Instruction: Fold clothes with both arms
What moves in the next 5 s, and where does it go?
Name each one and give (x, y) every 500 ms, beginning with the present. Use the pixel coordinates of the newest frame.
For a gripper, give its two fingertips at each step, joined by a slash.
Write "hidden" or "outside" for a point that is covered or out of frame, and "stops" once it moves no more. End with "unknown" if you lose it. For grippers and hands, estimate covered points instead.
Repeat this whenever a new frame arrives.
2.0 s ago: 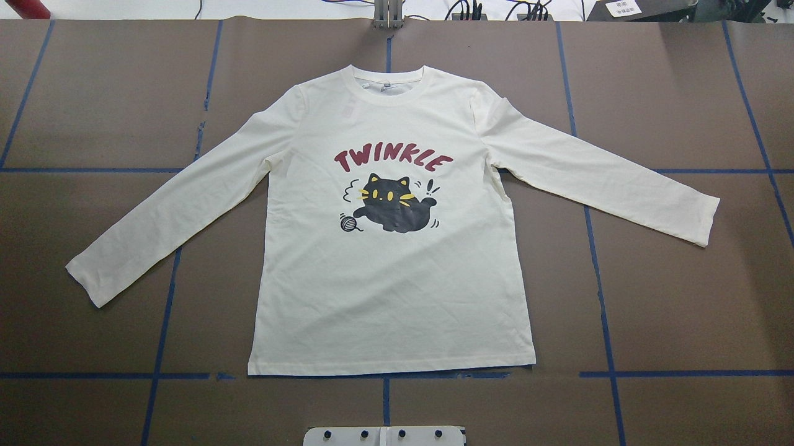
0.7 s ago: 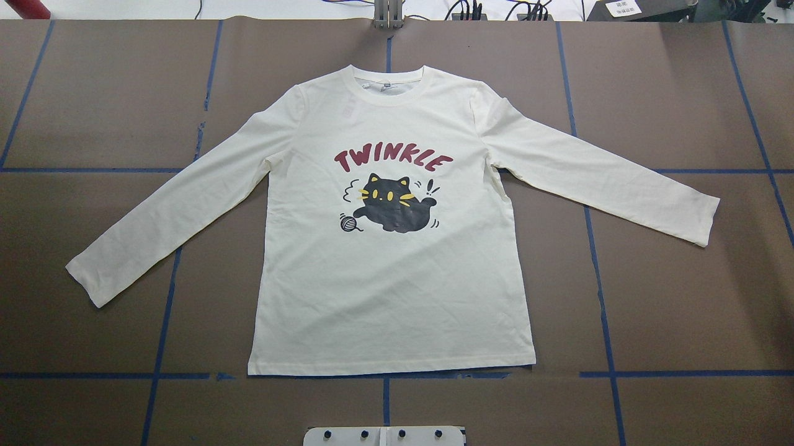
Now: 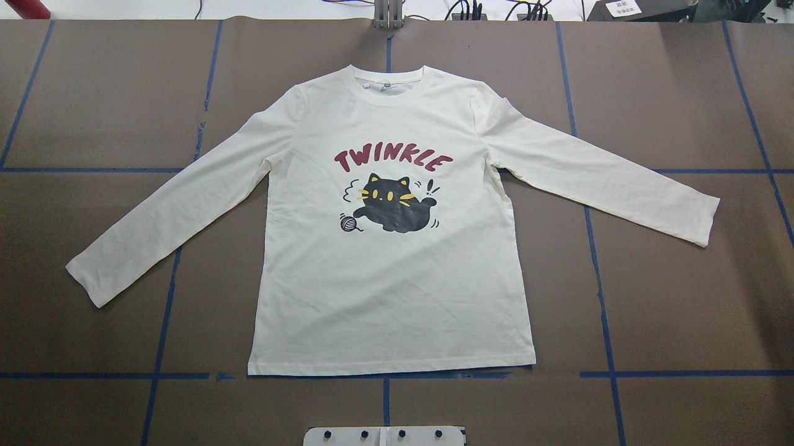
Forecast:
robot's right gripper: outside (769, 159)/outside (726, 187)/(756, 183) (709, 203)/(734, 199) (697, 197)/(718, 193) (698, 198)/(719, 194) (701, 200)/(718, 196) (702, 191)/(702, 191) (684, 167)/(685, 167) (622, 108)/(622, 108) (517, 54)/(517, 54)

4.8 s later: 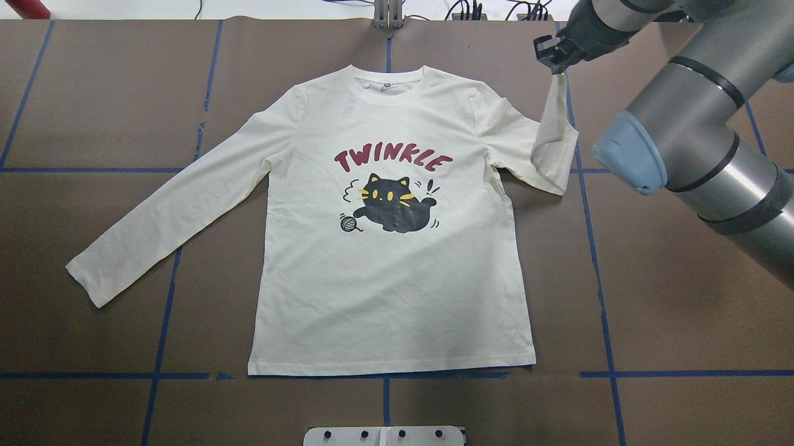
robot's left gripper: outside outside outside outside outside outside outside outside (27, 197)/(62, 218) (81, 261)/(117, 282) (96, 286)/(129, 306)
robot's right gripper: (551, 68)/(552, 68) (431, 53)/(431, 53) (335, 95)/(335, 95) (288, 128)/(288, 128) (271, 133)/(272, 132) (231, 123)/(261, 124) (231, 74)/(289, 77) (362, 45)/(419, 42) (535, 74)/(586, 60) (650, 114)/(696, 96) (689, 129)/(736, 110)

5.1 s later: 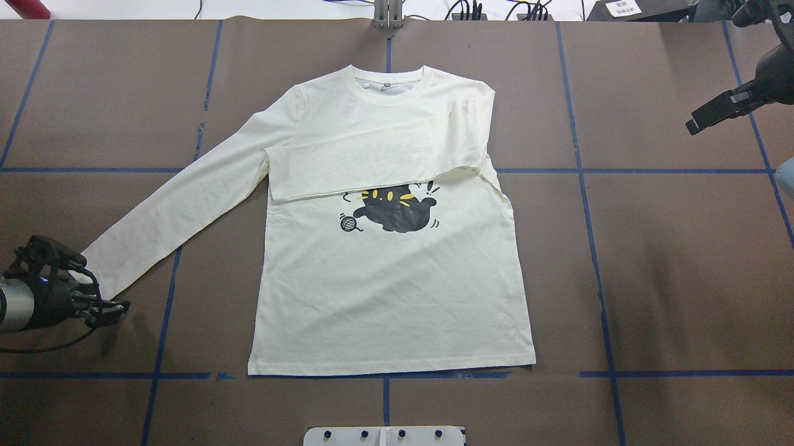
white long-sleeved shirt: (365, 225) (365, 225) (365, 225) (366, 225) (371, 223) (379, 221) (386, 222) stops
robot's left gripper: (96, 288)/(128, 306) (91, 295)/(114, 308) (98, 299)/(105, 303) (98, 266)/(99, 267) (125, 155)/(127, 156) (199, 77)/(200, 77) (304, 15)/(306, 15) (408, 59)/(409, 59) (443, 110)/(451, 113) (439, 111)/(480, 119) (378, 100)/(426, 113)
robot's right gripper: (691, 129)/(737, 111) (692, 130)/(738, 112) (691, 129)/(738, 111) (699, 139)/(746, 121) (730, 163)/(776, 146) outside outside outside outside outside (744, 150)/(789, 136)

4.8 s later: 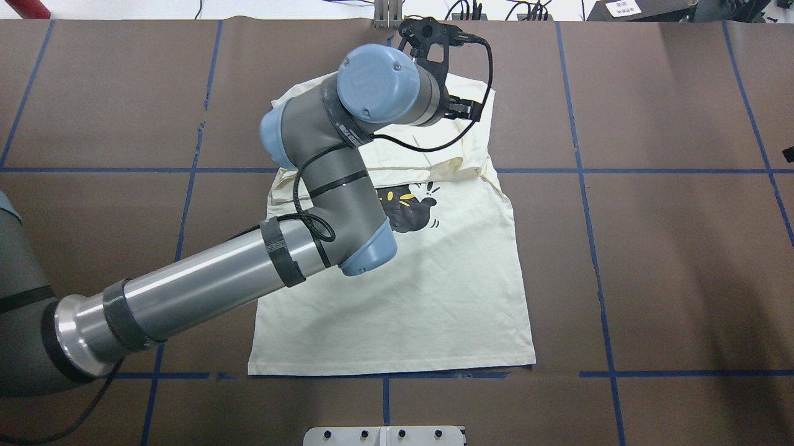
robot's left gripper: (409, 101)/(457, 112) (305, 116)/(352, 133) (221, 174)/(271, 184) (217, 269)/(260, 263) (226, 338)/(255, 332) (234, 352)/(261, 347) (245, 362)/(269, 358) (249, 363)/(268, 360) (258, 361)/(259, 361) (262, 356)/(262, 356) (265, 349)/(266, 349)
robot's right gripper: (779, 154)/outside (675, 156)/(721, 148) (602, 223)/(653, 224) (564, 292)/(614, 307) (539, 316)/(586, 333) (537, 318)/(585, 335) (537, 318)/(584, 336) (536, 320)/(584, 337) (535, 321)/(583, 338) (535, 339)/(578, 355) (535, 357)/(568, 368)

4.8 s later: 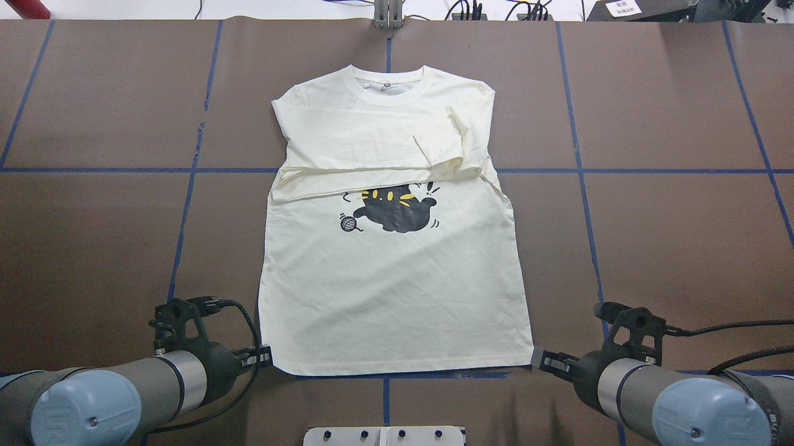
white long-sleeved shirt: (391, 225) (391, 225) (391, 225) (391, 225) (391, 225) (391, 225) (391, 225) (392, 256) (393, 294) (390, 266) (387, 220)
robot's left gripper: (265, 350)/(266, 350) (265, 347)/(266, 347) (265, 345)/(265, 344) (264, 345)/(265, 344) (264, 345)/(265, 344) (264, 345)/(265, 344) (263, 345)/(264, 345) (261, 351)/(262, 351) (225, 394)/(226, 394) (228, 307)/(229, 307) (220, 198)/(221, 198)
robot's right gripper: (538, 354)/(573, 366) (518, 358)/(545, 367) (518, 351)/(542, 359) (521, 348)/(541, 354) (522, 347)/(541, 354) (523, 348)/(536, 353) (528, 345)/(529, 346) (533, 341)/(533, 342) (570, 362)/(571, 362) (559, 288)/(559, 288) (536, 188)/(537, 188)

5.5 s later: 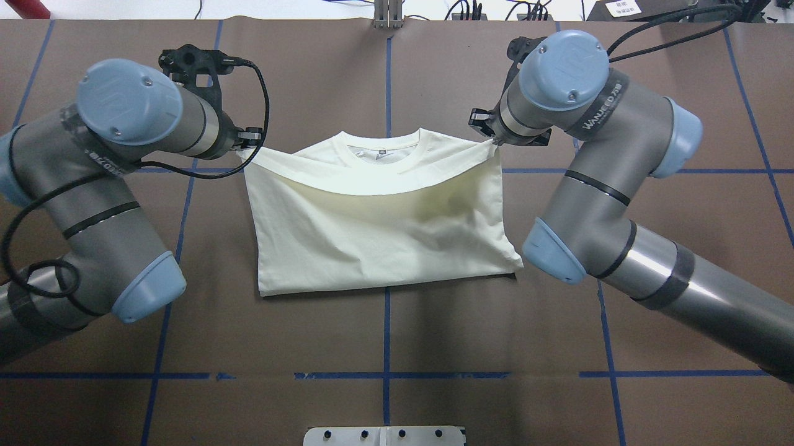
robot's left gripper: (239, 146)/(240, 146) (247, 146)/(248, 146) (248, 147)/(249, 147) (250, 145)/(252, 145) (240, 147)/(272, 150) (216, 208)/(256, 210) (240, 256)/(261, 256) (244, 269)/(266, 269) (249, 276)/(271, 276) (253, 280)/(272, 281) (256, 283)/(271, 283)
robot's right gripper: (497, 141)/(498, 141) (492, 136)/(492, 136) (499, 130)/(499, 130) (501, 134)/(508, 136) (488, 124)/(528, 127) (483, 122)/(528, 124) (484, 122)/(529, 123) (485, 123)/(530, 124) stops

